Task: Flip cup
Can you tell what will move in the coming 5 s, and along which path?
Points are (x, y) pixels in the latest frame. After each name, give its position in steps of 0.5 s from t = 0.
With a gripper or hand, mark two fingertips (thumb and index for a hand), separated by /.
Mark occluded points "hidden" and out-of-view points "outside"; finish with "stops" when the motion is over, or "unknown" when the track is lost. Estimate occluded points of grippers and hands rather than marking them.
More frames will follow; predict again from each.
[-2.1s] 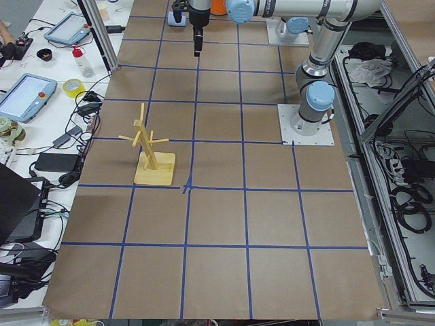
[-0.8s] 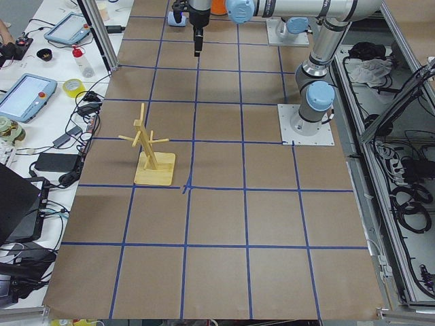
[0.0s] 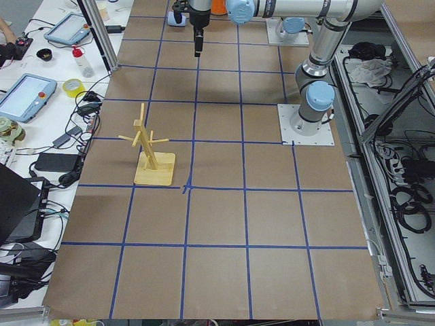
light blue cup: (177, 20) (177, 20) (177, 20) (177, 20) (175, 16) (173, 13) (173, 13) (176, 29) (179, 46) (182, 61) (185, 67)
robot's right gripper: outside (184, 3)/outside (179, 14)/(184, 6) (179, 23)/(185, 15) (179, 25)/(184, 17) (176, 26)/(181, 18) (171, 17)/(175, 10) (172, 31)/(170, 22) (182, 49)/(173, 42) (190, 64)/(178, 60) (195, 72)/(182, 69)

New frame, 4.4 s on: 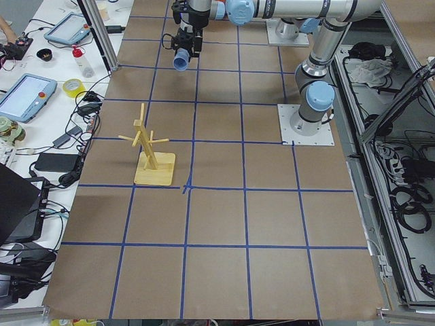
light blue cup: (181, 60) (185, 66) (188, 73) (189, 76) stops
robot's right gripper: (189, 63)/(177, 58) (194, 71)/(182, 68) (196, 76)/(184, 73) (196, 78)/(184, 75) (196, 73)/(180, 69) (190, 52)/(178, 43) (190, 35)/(189, 24) (191, 14)/(194, 4) (191, 1)/outside outside outside

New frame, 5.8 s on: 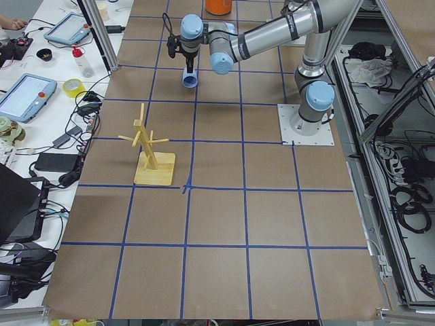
light blue cup: (190, 77) (190, 77) (190, 77) (190, 77) (189, 76) (189, 75) (185, 71) (178, 65) (168, 86) (162, 102) (161, 108)
hand on the left: (24, 22)/(27, 24) (19, 21)/(22, 24) (14, 21)/(17, 23) (10, 21)/(13, 23) stops
robot's left gripper: (189, 71)/(189, 53) (188, 69)/(187, 51) (187, 74)/(185, 57) (188, 78)/(186, 61) (190, 82)/(188, 65) (187, 79)/(186, 67) (184, 63)/(184, 62) (177, 60)/(176, 59) (166, 81)/(165, 80) (162, 94)/(163, 93) (162, 101)/(162, 100)

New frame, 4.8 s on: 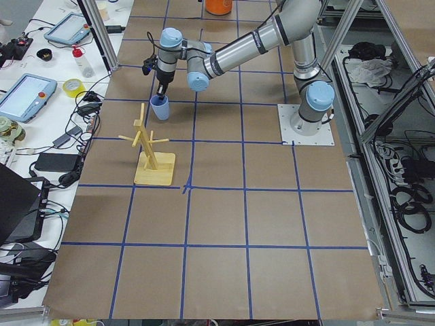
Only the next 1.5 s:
robot's left gripper: (161, 100)/(162, 99) (164, 103)/(165, 100) (162, 99)/(167, 87) (176, 69)/(179, 56)

